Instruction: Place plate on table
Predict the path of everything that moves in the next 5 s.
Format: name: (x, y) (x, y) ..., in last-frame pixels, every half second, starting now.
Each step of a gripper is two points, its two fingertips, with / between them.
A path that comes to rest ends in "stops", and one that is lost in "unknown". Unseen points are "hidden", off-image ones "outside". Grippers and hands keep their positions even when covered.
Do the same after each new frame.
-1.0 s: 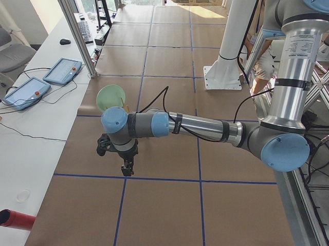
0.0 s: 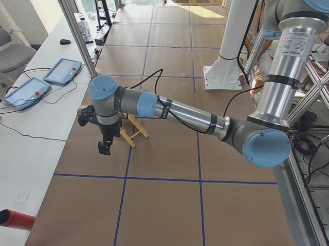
light green plate: hidden hidden (111, 99) (111, 99) (111, 97) (111, 91) (111, 86) (119, 84) (138, 86) (153, 89) (160, 96)
black robot gripper: (102, 153)/(108, 154) (99, 131)/(103, 130) (97, 113)/(100, 110) (97, 102)/(100, 99) (97, 93)/(101, 90) (97, 86)/(101, 84) (98, 79)/(100, 77) (108, 76)/(110, 74) (130, 77)/(131, 76) (148, 80)/(149, 78) (155, 86)/(157, 82)

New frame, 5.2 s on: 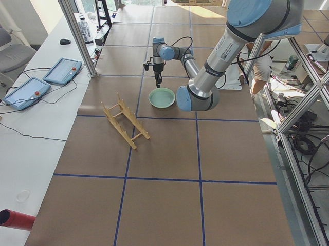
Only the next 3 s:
black robot gripper: (158, 88)/(160, 84) (141, 97)/(144, 96) (125, 106)/(129, 108) (122, 126)/(126, 127) (132, 153)/(135, 152) (141, 181)/(143, 177) (142, 184)/(143, 181)

